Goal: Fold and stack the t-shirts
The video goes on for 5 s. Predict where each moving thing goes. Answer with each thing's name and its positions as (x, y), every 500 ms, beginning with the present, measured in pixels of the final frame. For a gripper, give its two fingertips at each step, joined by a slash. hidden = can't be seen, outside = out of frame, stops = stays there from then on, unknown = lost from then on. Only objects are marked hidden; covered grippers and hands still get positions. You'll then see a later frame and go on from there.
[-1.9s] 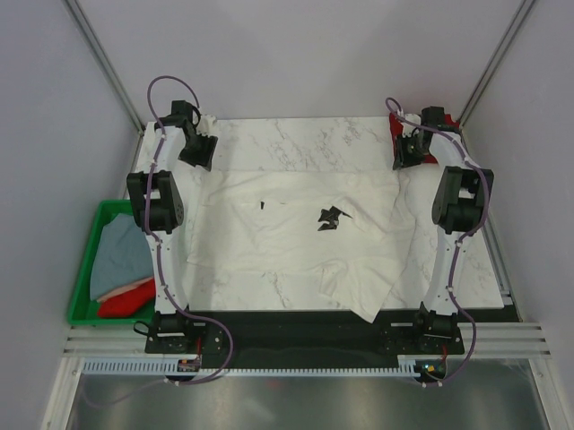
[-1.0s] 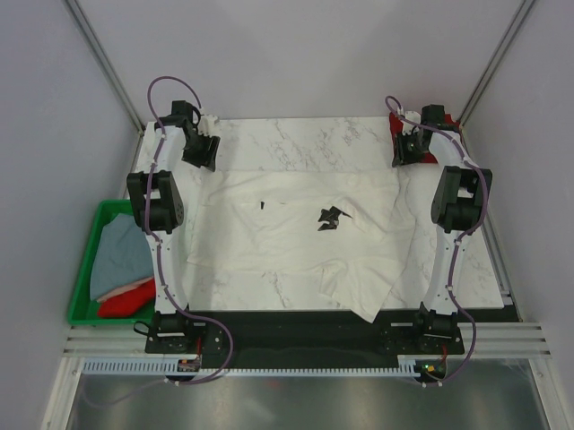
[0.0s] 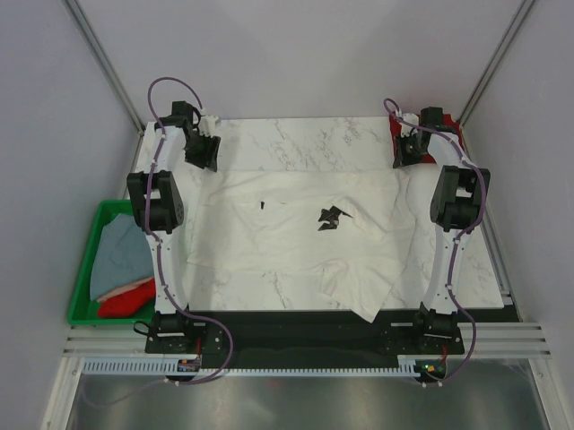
white t-shirt: (308, 229) (308, 229) (307, 208) (306, 147) (319, 198) (312, 261) (307, 260) (304, 238) (301, 225) (300, 214) (300, 212)
robot's left gripper: (205, 168)/(217, 170) (210, 174)/(211, 174) (204, 154)/(204, 154) (170, 131)/(170, 131) (150, 161)/(150, 161) (154, 169)/(154, 169) (196, 207)/(196, 207) (197, 188)/(197, 188) (198, 173)/(198, 173) (199, 168)/(199, 168) (190, 149)/(194, 149)
robot's right gripper: (395, 167)/(395, 167) (394, 167)/(394, 167) (405, 145)/(405, 145) (443, 107)/(443, 107) (490, 151)/(490, 151) (472, 164)/(472, 164) (410, 190)/(410, 190) (404, 170)/(404, 170) (391, 157)/(391, 157) (393, 150)/(393, 150) (394, 138)/(404, 135)

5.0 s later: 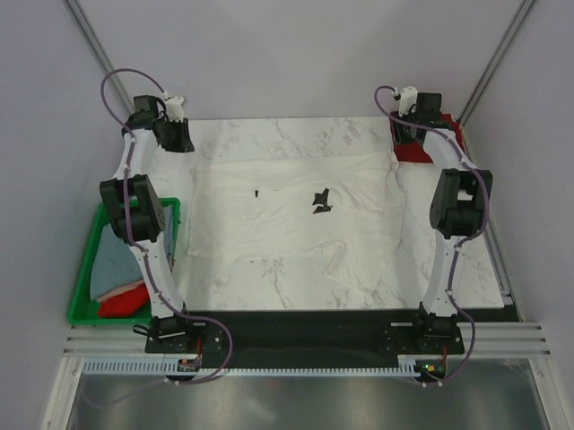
robot's left gripper: (190, 149)/(194, 149) (188, 180)/(194, 182) (192, 212)/(197, 214) (190, 213)/(196, 215) (190, 213)/(196, 215) (193, 223)/(198, 226) (193, 252)/(199, 256) (191, 254)/(198, 259) (189, 248)/(196, 253) (189, 251)/(194, 254) (195, 244)/(195, 244)
robot's right gripper: (394, 138)/(404, 134) (390, 207)/(396, 196) (377, 285)/(374, 275) (373, 290)/(368, 280) (371, 298)/(365, 288) (367, 292)/(367, 292) (367, 290)/(367, 290) (366, 289)/(366, 289) (366, 289)/(366, 289) (366, 288)/(366, 288) (365, 255)/(365, 255)

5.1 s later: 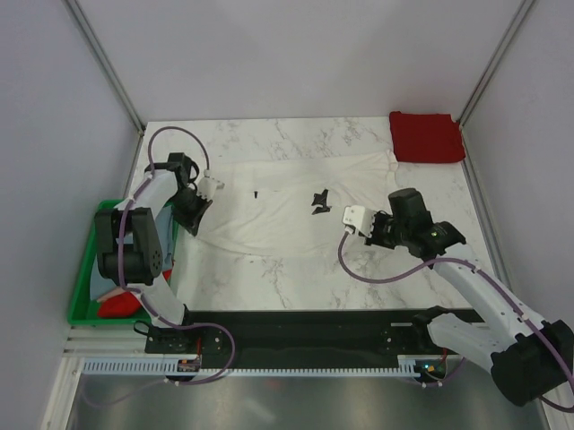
white t-shirt: (300, 207) (299, 199) (298, 191) stops
robot's left gripper: (195, 234)/(195, 234) (195, 207)/(195, 207) (197, 195)/(197, 195) (198, 195)/(198, 195) (196, 191)/(196, 192) (190, 178)/(195, 180) (202, 197)/(205, 199) (203, 198)/(205, 199) (203, 198)/(206, 199) (203, 191)/(210, 196) (205, 212)/(210, 218)
robot's right gripper: (368, 233)/(368, 233) (383, 187)/(383, 187) (379, 165)/(379, 165) (375, 154)/(375, 154) (370, 152)/(370, 152) (368, 148)/(374, 142) (355, 195)/(359, 190) (343, 200)/(346, 193) (335, 186)/(338, 180) (315, 148)/(320, 139) (325, 155)/(330, 147)

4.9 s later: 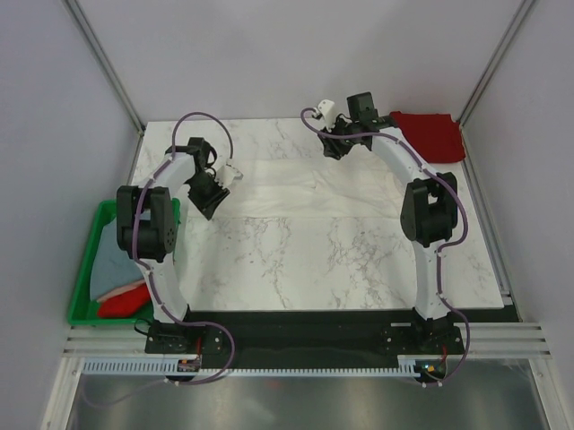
white t-shirt: (298, 187) (298, 187) (298, 189) (297, 202) (295, 211) (294, 211) (290, 211) (288, 209) (287, 209) (287, 209) (294, 209)
robot's left gripper: (205, 212)/(210, 218) (203, 211)/(208, 218) (205, 217)/(205, 217) (208, 254)/(208, 254) (218, 257)/(221, 263) (227, 252)/(230, 256) (250, 264)/(252, 269) (265, 251)/(267, 256) (253, 270)/(255, 275) (280, 276)/(281, 281) (313, 273)/(314, 278)
robot's right gripper: (325, 154)/(330, 147) (326, 160)/(332, 152) (334, 164)/(340, 157) (361, 176)/(367, 169) (366, 184)/(372, 178) (363, 188)/(369, 182) (342, 158)/(347, 151) (340, 145)/(348, 138) (346, 166)/(354, 160) (339, 163)/(346, 157) (327, 153)/(336, 147)

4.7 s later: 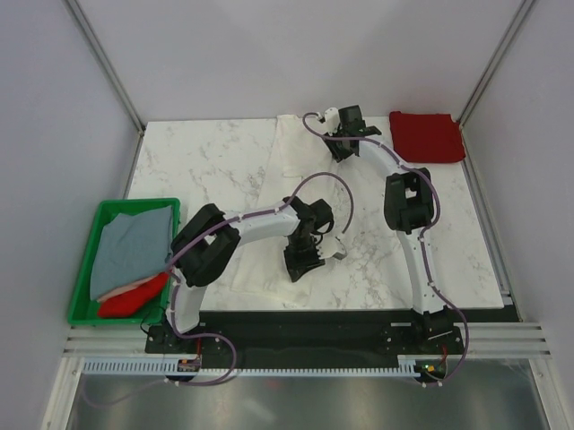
white t-shirt: (291, 209) (296, 209) (298, 209) (298, 209) (298, 209) (298, 209) (299, 198) (300, 178) stops
robot's left gripper: (295, 276)/(295, 281) (317, 275)/(317, 280) (267, 216)/(276, 222) (239, 272)/(252, 266) (247, 285)/(256, 281) (256, 291)/(260, 289) (261, 269)/(261, 269) (268, 195)/(268, 195) (267, 183)/(267, 183) (264, 182)/(267, 181) (249, 208)/(259, 201)
robot's right gripper: (334, 158)/(341, 152) (326, 153)/(335, 147) (348, 163)/(359, 160) (332, 272)/(342, 277) (322, 288)/(331, 293) (325, 292)/(332, 295) (334, 270)/(334, 270) (338, 204)/(338, 204) (334, 186)/(334, 186) (332, 182)/(336, 184) (340, 190)/(349, 194)

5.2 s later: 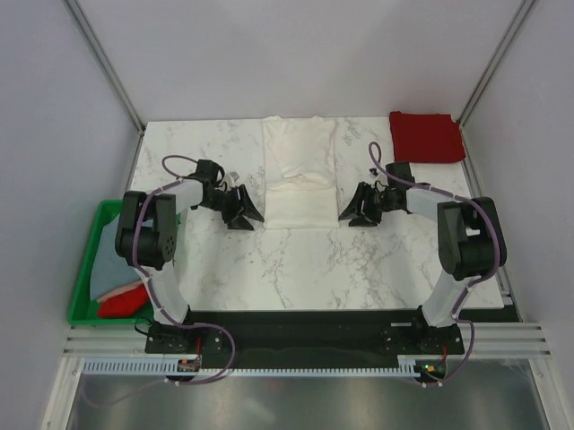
robot's left gripper: (253, 227)/(263, 220) (258, 229)/(266, 221) (267, 229)/(270, 225) (267, 227)/(267, 227) (264, 212)/(264, 212) (264, 215)/(264, 215) (274, 144)/(274, 144) (261, 141)/(273, 139) (275, 150)/(282, 149) (279, 176)/(285, 174) (280, 184)/(286, 182)
robot's right gripper: (340, 217)/(349, 223) (338, 223)/(345, 231) (335, 222)/(339, 228) (337, 223)/(337, 223) (343, 212)/(343, 212) (346, 215)/(346, 215) (340, 146)/(340, 146) (338, 137)/(349, 142) (344, 151)/(353, 158) (329, 157)/(336, 164) (319, 165)/(320, 166)

